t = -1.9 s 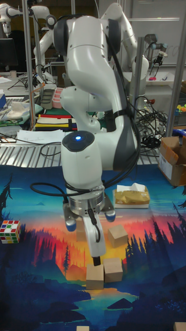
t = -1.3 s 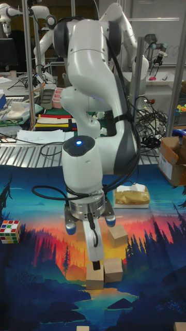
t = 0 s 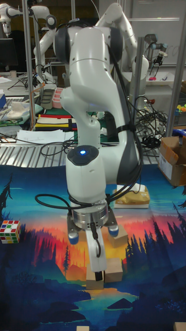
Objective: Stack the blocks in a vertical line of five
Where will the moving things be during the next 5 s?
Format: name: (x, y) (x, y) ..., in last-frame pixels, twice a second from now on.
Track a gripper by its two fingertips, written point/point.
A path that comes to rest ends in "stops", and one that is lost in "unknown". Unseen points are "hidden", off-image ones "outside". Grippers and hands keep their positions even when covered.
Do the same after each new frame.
wooden cube block: (95, 276) (95, 276) (95, 276) (95, 276) (95, 276) (95, 276) (95, 276) (95, 276) (95, 276) (96, 276) (94, 270)
two-finger robot gripper: (93, 254)/(99, 280) (94, 256)/(99, 283) (94, 259)/(99, 286) (94, 262)/(99, 289) (94, 263)/(99, 288) (94, 264)/(98, 287) (94, 265)/(98, 286) (94, 266)/(98, 286) (94, 267)/(97, 285) (94, 268)/(97, 284) (91, 262)/(96, 278)

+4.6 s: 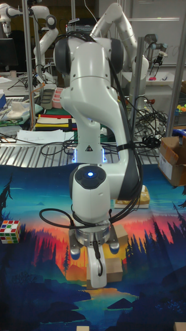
wooden cube block: (96, 276) (93, 269) (91, 262) (89, 256) (87, 247) (85, 238) (83, 221) (82, 208) (82, 202) stops
two-finger robot gripper: (94, 268)/(97, 284) (90, 260)/(96, 276) (86, 253)/(95, 269) (83, 247)/(95, 262) (79, 238)/(94, 252) (75, 230)/(94, 241) (73, 220)/(93, 225) (72, 207)/(93, 210) (72, 202)/(92, 203) stops

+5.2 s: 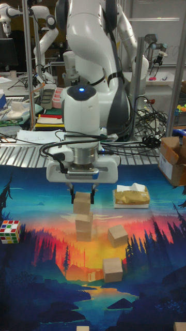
wooden cube block: (82, 203) (83, 205) (84, 206) (85, 208) (85, 208) (85, 209) stops
two-finger robot gripper: (73, 204)/(92, 204) (74, 205)/(93, 205) (75, 207)/(94, 207) (76, 208)/(95, 208) (76, 208)/(95, 209) (76, 209)/(95, 209) (76, 209)/(95, 210) (74, 209)/(96, 210) (72, 209)/(98, 210) (71, 209)/(100, 210) (72, 209)/(100, 210)

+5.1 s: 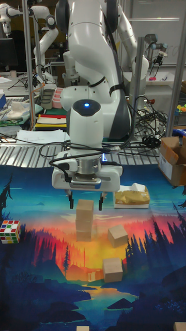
two-finger robot gripper: (72, 209)/(100, 210) (72, 209)/(101, 212) (73, 210)/(103, 216) (77, 214)/(106, 223) (81, 219)/(110, 230) (84, 229)/(115, 238) (87, 240)/(120, 246) (89, 246)/(122, 252) (91, 252)/(124, 257) (93, 258)/(126, 261) (94, 261)/(127, 264)

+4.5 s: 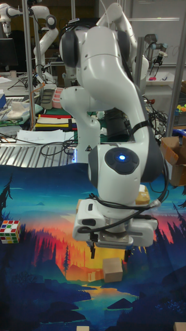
two-finger robot gripper: (93, 258)/(126, 261) (94, 261)/(127, 264) (95, 264)/(127, 266) (95, 265)/(127, 267) (96, 266)/(126, 268) (97, 267)/(125, 269) (98, 268)/(124, 269) (99, 269)/(124, 270) (100, 269)/(123, 271) stops

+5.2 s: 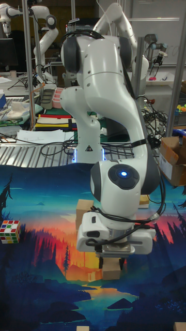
wooden cube block: (111, 268) (107, 253) (102, 238) (94, 225) (88, 214) (87, 208) (86, 203) (85, 202) (85, 200) stops
two-finger robot gripper: (101, 268)/(121, 270) (96, 253)/(117, 254) (91, 238)/(112, 240) (84, 225)/(105, 226) (77, 213)/(99, 215) (76, 208)/(98, 209) (75, 203)/(96, 204) (75, 201)/(95, 203) (75, 199)/(95, 201) stops

